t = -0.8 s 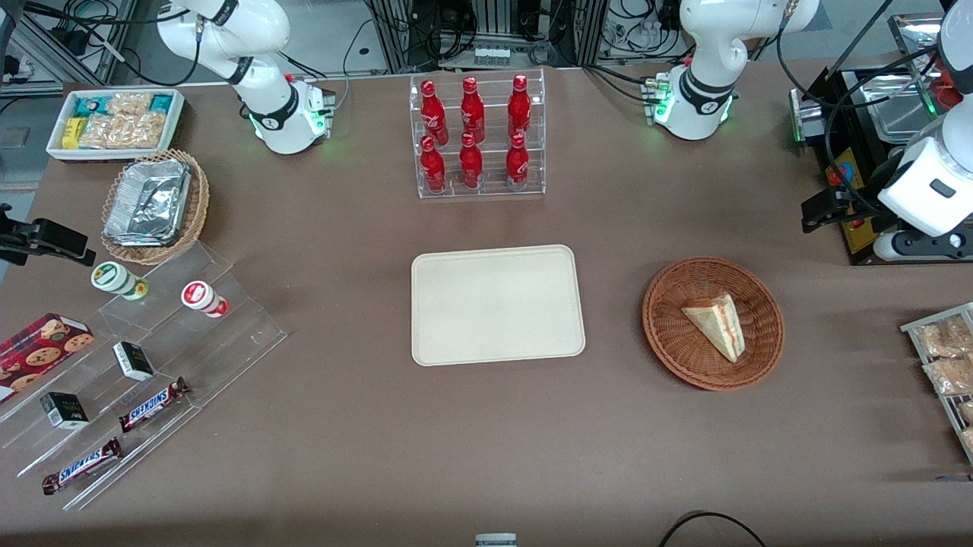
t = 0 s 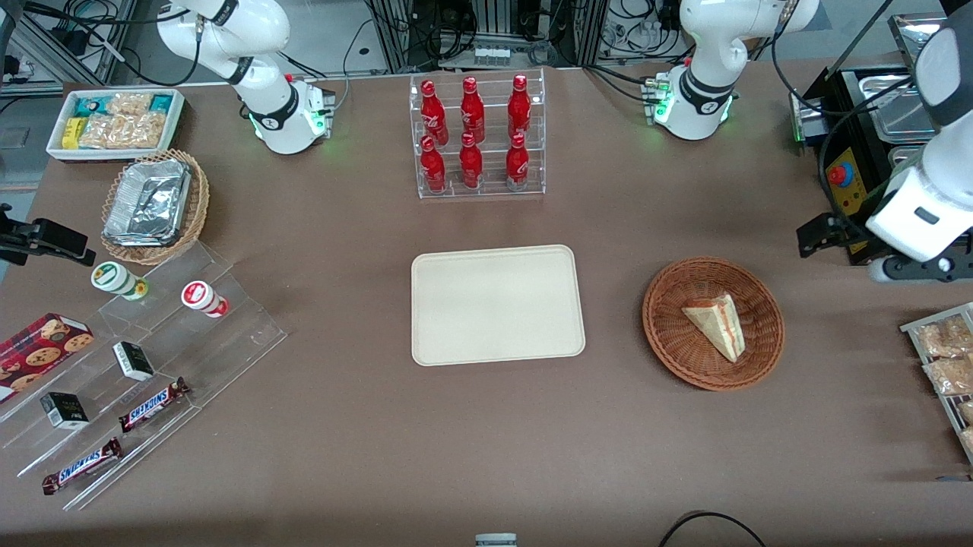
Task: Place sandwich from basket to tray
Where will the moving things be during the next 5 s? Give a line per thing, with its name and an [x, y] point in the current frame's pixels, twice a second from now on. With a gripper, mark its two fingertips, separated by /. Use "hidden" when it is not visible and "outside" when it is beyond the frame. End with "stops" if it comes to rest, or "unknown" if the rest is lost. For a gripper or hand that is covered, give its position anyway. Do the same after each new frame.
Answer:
triangular sandwich: [718, 324] [718, 324] [718, 324] [718, 324] [718, 324] [722, 325] [725, 327] [592, 313] [505, 306] [492, 303] [491, 303]
gripper: [803, 253]/[866, 250] [765, 298]/[813, 283] [729, 310]/[766, 289] [709, 316]/[744, 296] [702, 320]/[731, 304] [725, 322]/[737, 316] [725, 308]/[733, 305] [576, 276]/[585, 275] [498, 282]/[506, 282] [488, 283]/[495, 284] [489, 287]/[497, 288]

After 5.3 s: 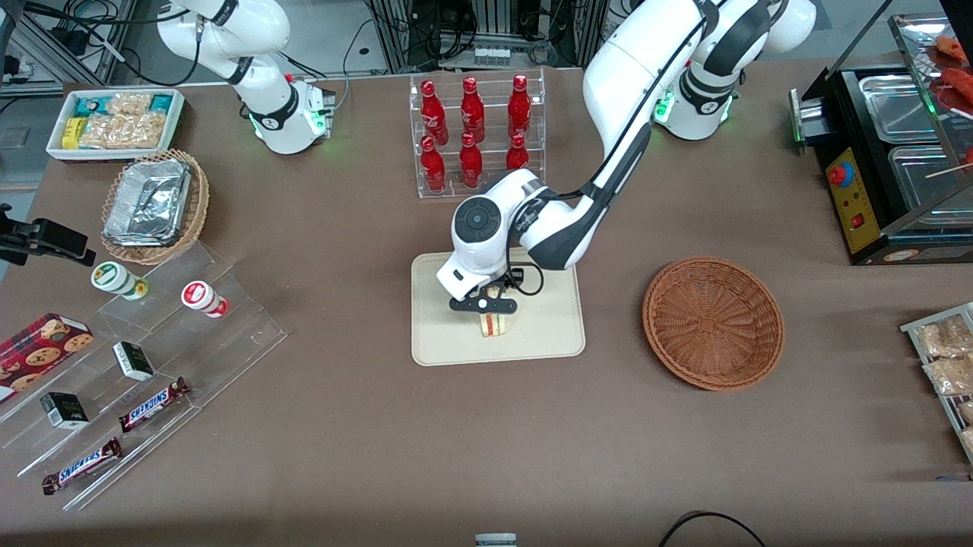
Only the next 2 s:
gripper: [478, 288]/[502, 289] [477, 269]/[525, 268] [590, 265]/[645, 251] [726, 271]/[785, 259] [813, 246]/[879, 242]

